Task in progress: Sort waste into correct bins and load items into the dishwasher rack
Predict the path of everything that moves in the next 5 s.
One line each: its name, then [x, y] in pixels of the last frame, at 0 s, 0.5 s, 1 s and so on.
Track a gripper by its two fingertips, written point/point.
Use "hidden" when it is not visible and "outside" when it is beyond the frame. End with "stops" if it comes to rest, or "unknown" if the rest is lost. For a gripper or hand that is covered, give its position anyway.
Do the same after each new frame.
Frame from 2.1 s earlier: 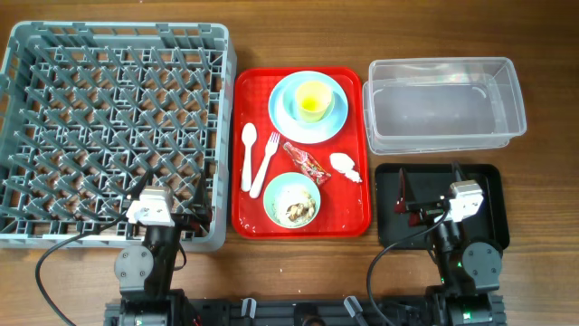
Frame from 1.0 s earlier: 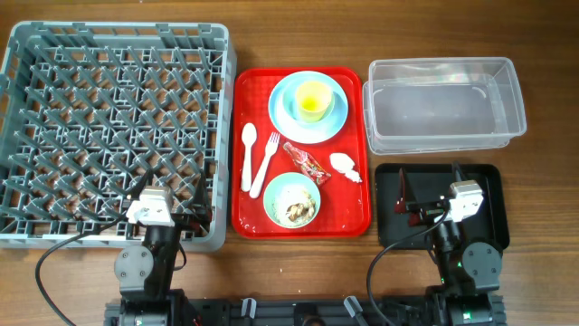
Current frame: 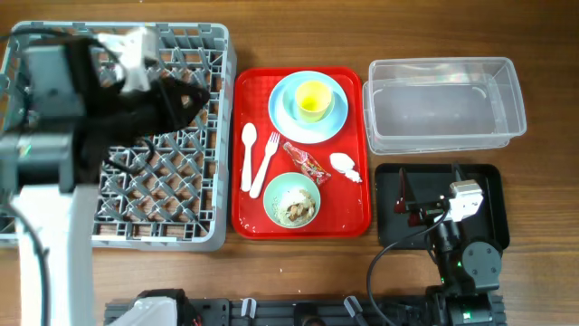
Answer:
white plastic fork: [265, 164] [265, 164] [265, 164] [267, 165] hidden hidden hidden [211, 193] stops
robot's left gripper: [201, 94]/[208, 93] [252, 143]/[268, 144] [255, 169]/[267, 171] [265, 166]/[268, 167] [248, 152]/[248, 152] [196, 122]/[196, 122] [195, 133]/[213, 135] [237, 143]/[242, 143] [241, 147]/[256, 145] [248, 153]/[254, 153] [245, 134]/[245, 134]

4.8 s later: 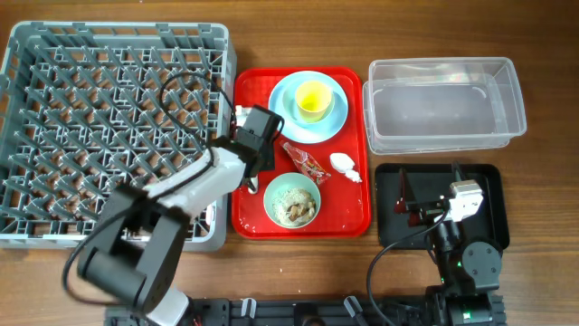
white plastic spoon: [250, 158] hidden hidden [212, 157] stops
yellow cup: [313, 100] [313, 100] [313, 100] [313, 100] [313, 100] [313, 100] [303, 92] [259, 57] [234, 60] [213, 73] [199, 100]
robot's left gripper: [252, 153]/[253, 153] [192, 124]/[193, 124] [188, 144]/[211, 144] [246, 70]/[263, 67] [333, 92]/[342, 93] [327, 96]/[332, 97] [328, 99]/[328, 99] [229, 34]/[229, 34] [210, 47]/[210, 47] [192, 68]/[196, 62] [143, 43]/[160, 30]

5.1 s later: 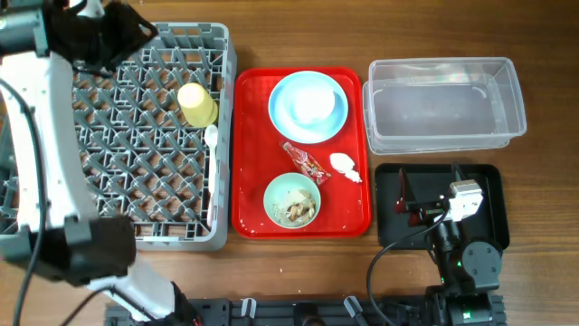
light blue bowl: [309, 102] [309, 102] [309, 102] [309, 102] [309, 102] [245, 136] [200, 153] [195, 153] [190, 166] [185, 166] [182, 168]
robot's left gripper: [140, 44]/[157, 32] [249, 112]/[271, 110] [324, 86]/[342, 87] [330, 110]/[336, 111] [329, 110]/[329, 110] [208, 140]/[208, 140] [181, 145]/[181, 145] [181, 143]/[181, 143] [146, 152]/[148, 134] [199, 162]/[201, 161] [177, 142]/[177, 142]

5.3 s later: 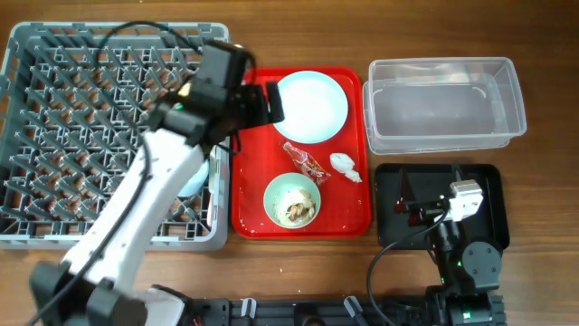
green bowl: [291, 200] [291, 200] [291, 200] [292, 200] hidden [443, 191] [413, 201] [456, 192] [443, 195] [437, 193] [431, 171]
rice and food scraps: [295, 207] [295, 207] [295, 207] [295, 207] hidden hidden [424, 213] [463, 208] [445, 220] [438, 224] [438, 224]
robot's left gripper: [230, 108]/[276, 99] [123, 130]/[163, 96] [101, 151]/[136, 110] stops
robot's right gripper: [403, 169]/[452, 163] [391, 174]/[430, 165] [313, 146]/[335, 148] [260, 225]/[277, 214] [294, 184]/[294, 184] [416, 187]/[417, 187] [404, 193]/[404, 193] [458, 175]/[458, 175] [451, 188]/[451, 188] [453, 184]/[453, 184] [455, 183]/[455, 183]

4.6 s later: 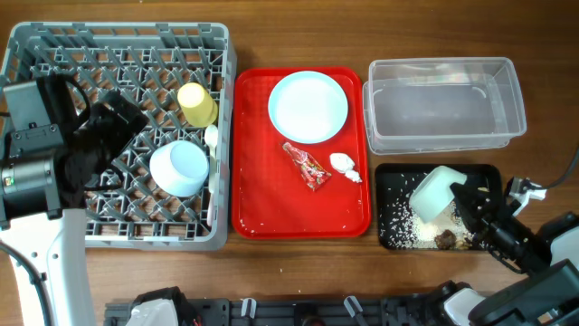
green bowl: [437, 193] [429, 166] [422, 139] [344, 166] [292, 184] [282, 187] stops
robot's right gripper: [452, 186]/[452, 186] [454, 184]/[454, 184] [412, 135]/[413, 135] [275, 181]/[275, 181] [262, 188]/[263, 187] [249, 166]/[290, 152] [313, 161]/[335, 155] [326, 168]/[348, 164] [350, 97]/[354, 97] [406, 97]/[447, 104] [312, 180]/[320, 178]

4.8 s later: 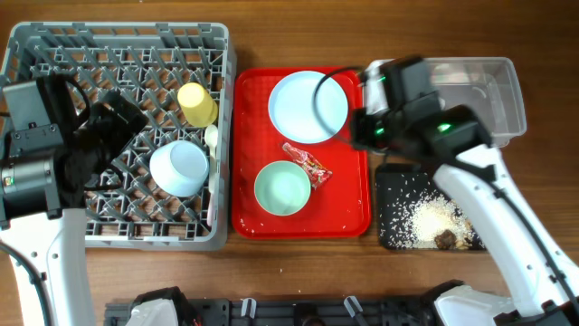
green bowl: [282, 187] [278, 188] [273, 188] stops
red candy wrapper: [307, 164] [306, 164] [306, 165] hidden hidden [419, 116] [421, 113] hidden hidden hidden hidden
robot's left gripper: [100, 151]/[136, 110] [100, 151]/[136, 110] [100, 151]/[136, 110] [100, 151]/[136, 110] [100, 151]/[136, 110] [101, 151]/[136, 110] [101, 151]/[136, 110] [100, 151]/[136, 110] [151, 123]/[154, 120] [281, 195]/[296, 196] [294, 194]/[303, 196]
robot's right gripper: [349, 126]/[357, 125] [310, 177]/[314, 175] [287, 179]/[292, 178] [302, 174]/[322, 168] [363, 106]/[363, 106] [395, 113]/[428, 114] [287, 141]/[307, 132] [375, 107]/[424, 109] stops

